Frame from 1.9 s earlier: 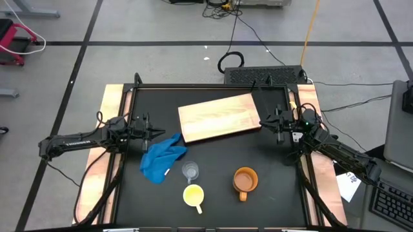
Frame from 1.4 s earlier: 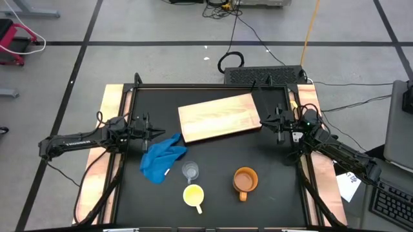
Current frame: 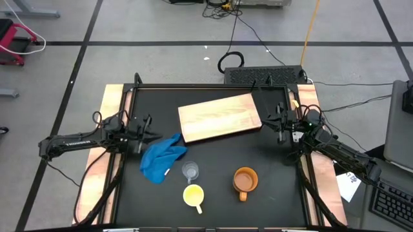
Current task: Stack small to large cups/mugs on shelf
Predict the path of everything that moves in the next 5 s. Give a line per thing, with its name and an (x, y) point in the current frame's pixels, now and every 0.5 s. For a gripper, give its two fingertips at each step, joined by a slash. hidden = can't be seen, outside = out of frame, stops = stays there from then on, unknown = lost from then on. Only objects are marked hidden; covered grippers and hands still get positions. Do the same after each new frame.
left gripper: (163, 135)/(163, 137) (162, 138)/(162, 140) (162, 141)/(161, 142) (162, 146)/(161, 147) (165, 144)/(165, 145) (169, 143)/(168, 144) (170, 142)/(169, 144) (170, 139)/(170, 141) (168, 137)/(168, 139) (166, 136)/(166, 137) (166, 134)/(166, 135)

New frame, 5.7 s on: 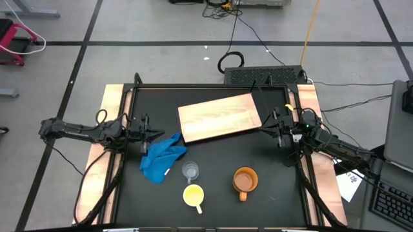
right gripper: (259, 128)/(259, 130) (260, 128)/(260, 130) (260, 134)/(260, 136) (251, 143)/(260, 153) (246, 150)/(256, 160) (244, 155)/(251, 165) (244, 161)/(250, 171) (244, 165)/(248, 174) stops

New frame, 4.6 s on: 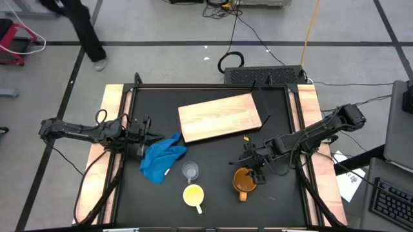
orange-brown mug: (245, 181) (246, 181) (246, 181) (244, 180) (242, 178) (241, 173) (237, 163) (229, 155) (219, 139) (212, 126) (212, 119)
right gripper: (243, 167)/(246, 175) (243, 168)/(245, 174) (243, 169)/(244, 172) (241, 167)/(242, 170) (239, 165)/(240, 168) (238, 160)/(239, 163) (234, 150)/(235, 153) (225, 142)/(226, 144) (215, 126)/(216, 128) (208, 113)/(210, 116) (208, 107)/(210, 110)

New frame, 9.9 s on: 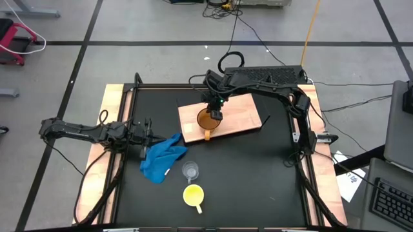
left gripper: (166, 139)/(166, 140) (166, 139)/(166, 140) (166, 138)/(166, 139) (166, 138)/(166, 139) (166, 138)/(166, 139) (165, 139)/(165, 140) (165, 140)/(165, 141) (165, 139)/(165, 141) (165, 139)/(165, 140) (165, 133)/(165, 135) (170, 119)/(170, 121)
right gripper: (206, 110)/(207, 113) (205, 107)/(207, 115) (206, 100)/(209, 111) (218, 100)/(217, 112) (229, 102)/(226, 115) (241, 116)/(239, 125) (253, 131)/(253, 135) (256, 139)/(257, 140) (255, 140)/(255, 142) stops

